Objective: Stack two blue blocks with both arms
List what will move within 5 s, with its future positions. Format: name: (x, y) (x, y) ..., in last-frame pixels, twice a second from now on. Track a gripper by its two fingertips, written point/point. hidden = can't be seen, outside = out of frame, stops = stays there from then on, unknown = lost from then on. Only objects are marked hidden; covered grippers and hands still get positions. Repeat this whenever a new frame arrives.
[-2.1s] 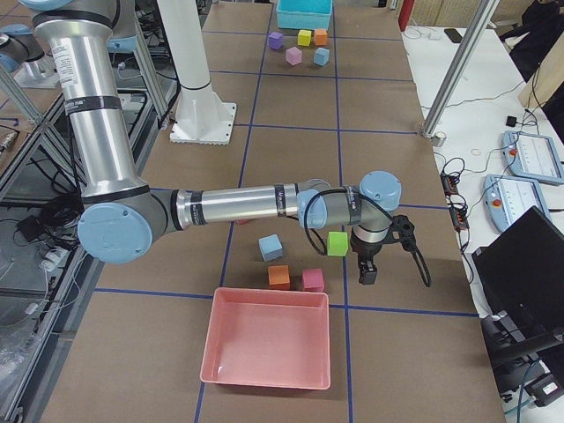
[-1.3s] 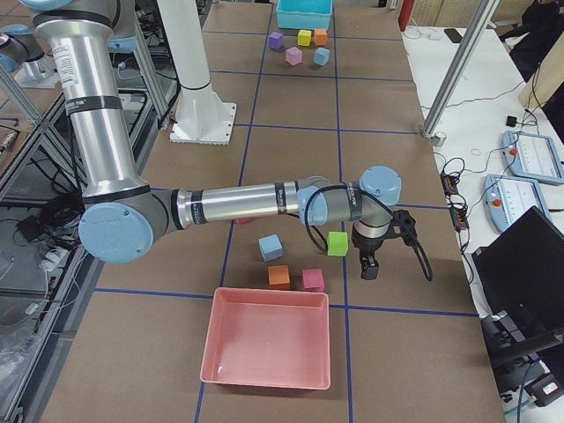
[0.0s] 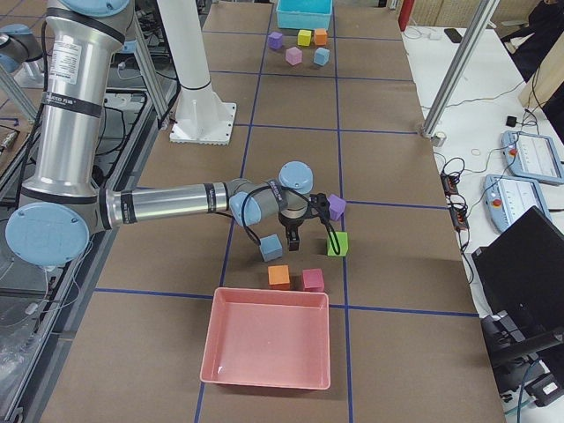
light blue block: (271, 248) (271, 248) (271, 248) (271, 248) (271, 248) (271, 248) (271, 248) (272, 246) (280, 234) (288, 222) (296, 191)
robot's right gripper: (290, 222)/(293, 247) (276, 220)/(280, 244) (270, 225)/(275, 248) (265, 231)/(274, 252) (265, 232)/(275, 252) (266, 234)/(276, 254) (267, 238)/(276, 256) (268, 239)/(275, 255) (268, 241)/(274, 253) (279, 222)/(284, 234) (318, 171)/(322, 183)

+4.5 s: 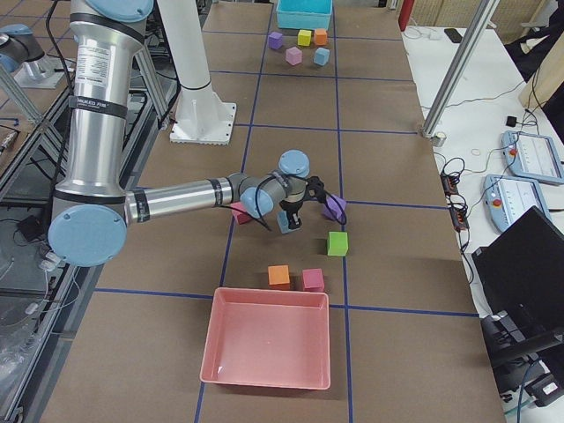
light blue block: (289, 221) (297, 188) (304, 155) (312, 122) (309, 121) stops
robot's left gripper: outside outside outside outside outside outside outside outside outside outside outside/(340, 3)
robot's right gripper: (282, 219)/(287, 231) (319, 166)/(323, 177) (315, 126)/(317, 135) (312, 115)/(313, 123) (309, 120)/(310, 127) (306, 119)/(307, 127) (306, 119)/(306, 127) (307, 114)/(307, 127) (328, 116)/(329, 131) (356, 155)/(362, 174) (365, 203)/(375, 228)

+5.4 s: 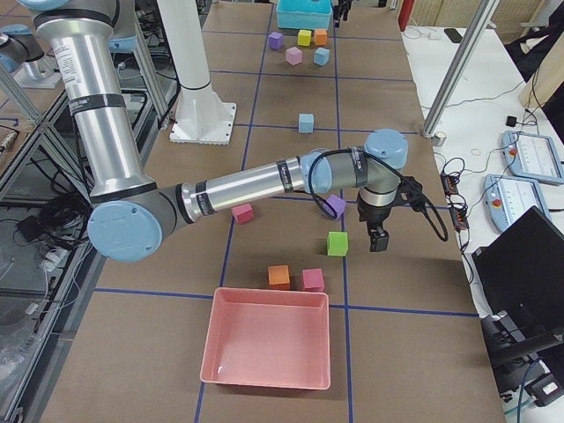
robot's left gripper: (342, 24)/(334, 30) (339, 38)/(331, 45) (337, 44)/(329, 50) (334, 45)/(327, 52) (332, 46)/(326, 53) (327, 53)/(319, 59) stops
robot's right gripper: (363, 222)/(374, 250) (354, 241)/(362, 271) (333, 265)/(339, 297) (327, 270)/(334, 302) (328, 268)/(336, 300) (330, 267)/(337, 299) (330, 267)/(338, 299) (331, 266)/(338, 298) stops

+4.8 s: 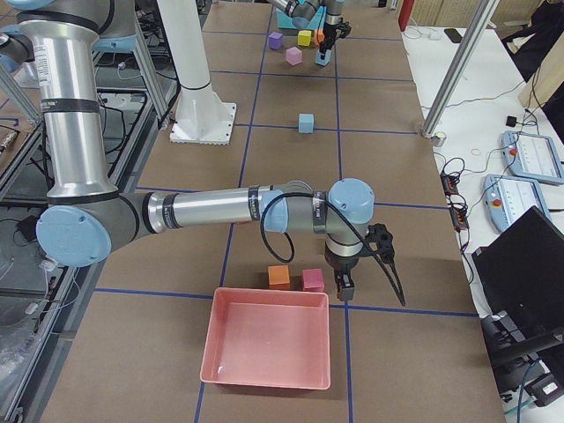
light blue block: (323, 57) (319, 65) (315, 72) (309, 87) (302, 104) (307, 105) (309, 105) (309, 106) (309, 108) stops
robot's left gripper: (325, 56)/(320, 60) (332, 59)/(330, 64) (317, 70)/(317, 75) (301, 89)/(301, 95) (304, 102)/(304, 109) (310, 102)/(309, 110) (311, 103)/(310, 110) (311, 104)/(311, 111) stops

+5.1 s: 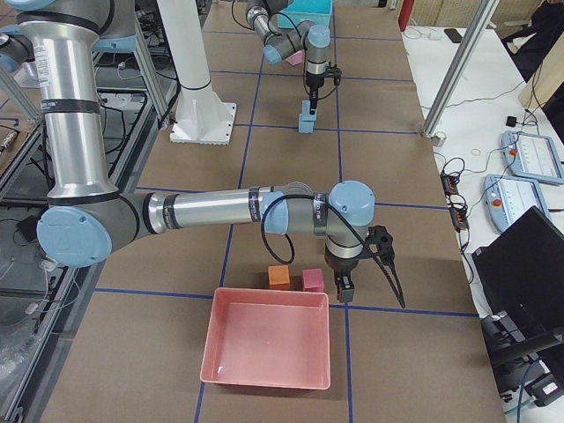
robot's left gripper: (310, 108)/(310, 116) (310, 108)/(310, 116) (309, 108)/(308, 117) (307, 110)/(306, 118) (307, 107)/(306, 118) (315, 94)/(313, 104) (332, 43)/(329, 50) (330, 1)/(326, 8) outside stops
robot's right gripper: (334, 265)/(342, 297) (334, 265)/(342, 297) (334, 265)/(341, 297) (334, 265)/(341, 297) (334, 265)/(341, 297) (334, 265)/(341, 297) (334, 265)/(341, 297) (336, 262)/(342, 294) (339, 259)/(345, 291) (341, 257)/(347, 288) (342, 254)/(349, 285)

